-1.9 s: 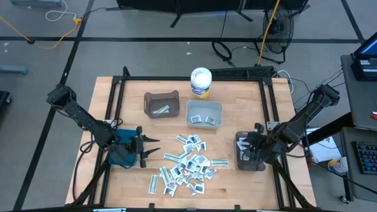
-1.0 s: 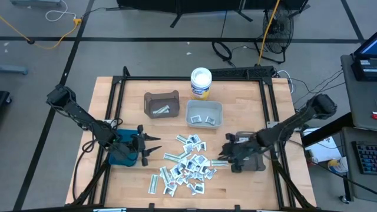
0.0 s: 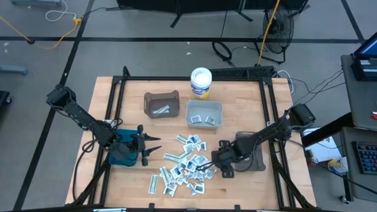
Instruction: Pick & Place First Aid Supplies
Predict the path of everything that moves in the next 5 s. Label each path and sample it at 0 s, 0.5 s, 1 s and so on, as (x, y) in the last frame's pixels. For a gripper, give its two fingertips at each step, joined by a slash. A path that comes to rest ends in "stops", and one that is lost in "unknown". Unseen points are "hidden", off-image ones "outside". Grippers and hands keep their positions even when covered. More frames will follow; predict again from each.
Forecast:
long wrapped bandage: (220, 163) (220, 163) (220, 163) (216, 160) (195, 151) (179, 148) (178, 150) stops
robot's left gripper: (161, 139)/(162, 146) (161, 139)/(162, 146) (161, 139)/(162, 146) (161, 139)/(162, 146) (161, 139)/(162, 146) (161, 139)/(162, 146) (161, 140)/(162, 147) (161, 142)/(162, 149) (173, 146)/(174, 152) (179, 147)/(179, 153) (176, 149)/(177, 155)
robot's right gripper: (220, 167)/(219, 159) (222, 166)/(221, 160) (222, 164)/(222, 162) (216, 163)/(216, 162) (191, 152)/(191, 151) (178, 150)/(178, 148) (178, 149)/(177, 147) (180, 152)/(178, 144) (205, 151)/(203, 143) (224, 148)/(222, 139) (228, 151)/(226, 142)

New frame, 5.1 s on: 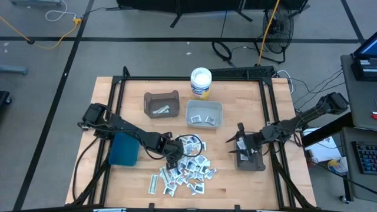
long wrapped bandage: (177, 153) (177, 153) (173, 140) (169, 127) (165, 111) (161, 103) stops
robot's left gripper: (176, 149)/(177, 155) (176, 150)/(177, 153) (174, 150)/(175, 152) (165, 129)/(165, 131) (158, 104)/(159, 105) (157, 102)/(157, 104) (156, 101)/(158, 106) (161, 116)/(162, 121) (176, 143)/(176, 149) (181, 138)/(181, 147) (182, 134)/(182, 141)

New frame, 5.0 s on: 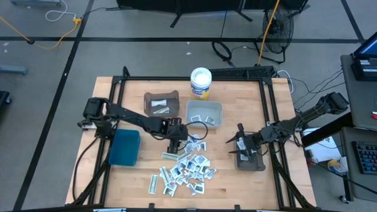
long wrapped bandage: (184, 140) (184, 140) (184, 140) (183, 140) (180, 140) (171, 141) (170, 140) (164, 128) (161, 110) (159, 106) (158, 105)
robot's left gripper: (182, 134)/(182, 141) (181, 134)/(181, 141) (180, 135)/(180, 142) (179, 138)/(179, 142) (173, 139)/(173, 142) (162, 138)/(162, 142) (162, 136)/(163, 140) (161, 123)/(162, 127) (155, 102)/(156, 106) (152, 101)/(153, 104) (152, 100)/(153, 104)

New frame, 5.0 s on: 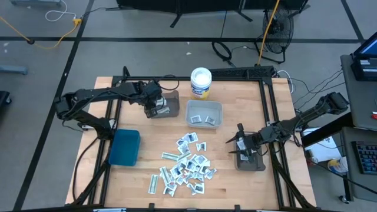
robot's left gripper: (152, 100)/(153, 104) (150, 97)/(153, 104) (150, 97)/(153, 103) (165, 120)/(166, 126) (176, 144)/(176, 151) (178, 147)/(178, 153) (171, 140)/(172, 146) (162, 137)/(163, 143) (161, 135)/(161, 142) stops
robot's right gripper: (229, 152)/(226, 144) (229, 152)/(226, 144) (229, 152)/(226, 144) (229, 152)/(226, 144) (229, 153)/(226, 144) (226, 157)/(223, 147) (209, 161)/(206, 153) (200, 154)/(198, 145) (196, 151)/(195, 143) (199, 148)/(198, 141) (200, 150)/(199, 143)

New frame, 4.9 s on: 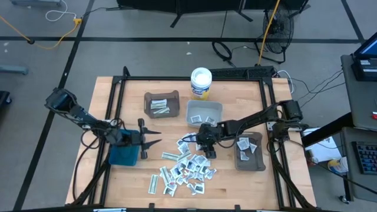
robot's right gripper: (200, 150)/(199, 142) (202, 152)/(201, 145) (203, 149)/(202, 141) (201, 150)/(200, 142) (201, 150)/(200, 142) (203, 151)/(203, 143) (205, 149)/(204, 146) (206, 148)/(205, 145) (204, 143)/(203, 140) (203, 122)/(203, 120) (205, 110)/(206, 107)

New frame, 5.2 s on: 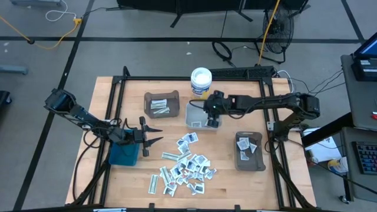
robot's left gripper: (162, 131)/(163, 137) (162, 131)/(163, 137) (162, 131)/(163, 137) (172, 143)/(172, 149) (178, 171)/(176, 178) (179, 183)/(178, 189) (158, 179)/(159, 185) (154, 179)/(158, 183) (151, 176)/(159, 183) (148, 178)/(158, 184) (151, 177)/(158, 180)
robot's right gripper: (206, 110)/(207, 108) (207, 112)/(208, 107) (207, 115)/(208, 107) (211, 127)/(211, 118) (220, 135)/(220, 126) (223, 142)/(222, 133) stops

